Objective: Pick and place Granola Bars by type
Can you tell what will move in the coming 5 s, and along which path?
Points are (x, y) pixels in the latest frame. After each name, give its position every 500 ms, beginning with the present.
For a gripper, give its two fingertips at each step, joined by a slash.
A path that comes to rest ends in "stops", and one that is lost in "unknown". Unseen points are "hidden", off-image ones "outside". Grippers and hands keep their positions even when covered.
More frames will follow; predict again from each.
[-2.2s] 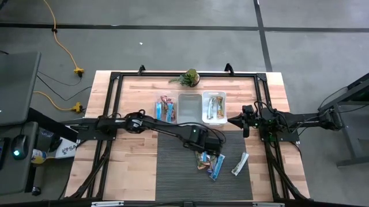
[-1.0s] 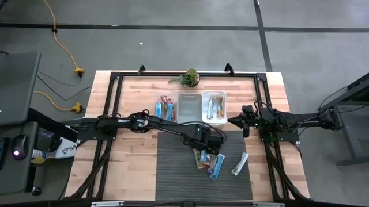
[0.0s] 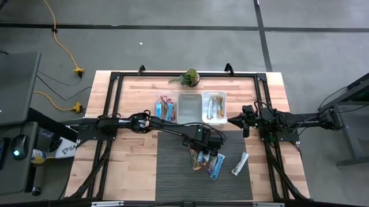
light blue granola bar: (201, 155) (202, 152) (209, 150) (236, 143) (235, 111) (224, 94) (218, 105) (215, 110) stops
robot's left gripper: (199, 149)/(204, 151) (201, 150)/(203, 151) (214, 145)/(215, 146) (242, 143)/(242, 145) (242, 103)/(243, 104) (222, 87)/(223, 87) (219, 102)/(221, 102) (216, 104)/(219, 105) (216, 104)/(221, 105) (206, 100)/(212, 102) (196, 132)/(203, 133)

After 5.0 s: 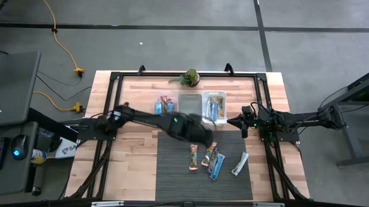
robot's left gripper: (196, 132)/(203, 133) (195, 147)/(201, 149) (195, 150)/(201, 152) (195, 153)/(200, 156) (190, 150)/(201, 155) (189, 154)/(201, 157) (190, 155)/(199, 157) (192, 156)/(198, 157) (194, 151)/(198, 152) stops

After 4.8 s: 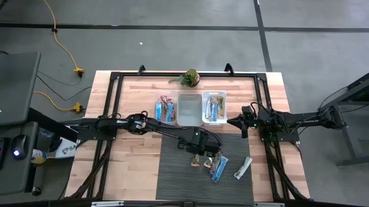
orange and green granola bar: (197, 154) (197, 154) (197, 153) (197, 153) (197, 152) (200, 151) (218, 143) (237, 120) (227, 98) (218, 101) (216, 107)
robot's left gripper: (195, 150)/(198, 151) (195, 149)/(200, 151) (195, 149)/(201, 151) (196, 149)/(200, 150) (197, 149)/(199, 150) (199, 146)/(201, 147) (218, 140)/(219, 141) (244, 117)/(245, 118) (225, 91)/(227, 91) (217, 100)/(219, 100) (213, 104)/(214, 104)

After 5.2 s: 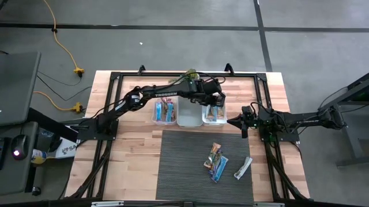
robot's left gripper: (212, 103)/(215, 103) (215, 98)/(221, 100) (222, 116)/(226, 120) (219, 153)/(222, 159) (214, 154)/(221, 158) (211, 147)/(217, 152) (211, 146)/(216, 150) (213, 144)/(219, 149) (212, 147)/(217, 152) stops

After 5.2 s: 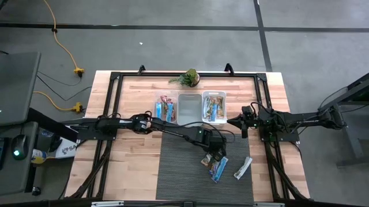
orange and brown granola bar: (211, 154) (211, 155) (220, 154) (234, 134) (236, 97) (223, 98) (215, 103) (214, 110) stops
robot's left gripper: (212, 147)/(215, 150) (213, 149)/(215, 152) (224, 151)/(226, 154) (245, 128)/(246, 131) (238, 90)/(241, 91) (218, 84)/(221, 85) (213, 92)/(216, 93) (211, 101)/(215, 102) (210, 107)/(213, 108) (212, 107)/(215, 108) (214, 106)/(217, 108)

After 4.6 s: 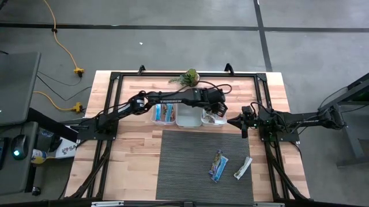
robot's left gripper: (214, 106)/(217, 107) (213, 106)/(218, 108) (215, 104)/(222, 108) (239, 125)/(244, 127) (246, 144)/(250, 148) (237, 143)/(243, 151) (220, 148)/(227, 154) (213, 155)/(220, 160) (212, 154)/(219, 160) (213, 157)/(219, 163) (213, 160)/(217, 164)

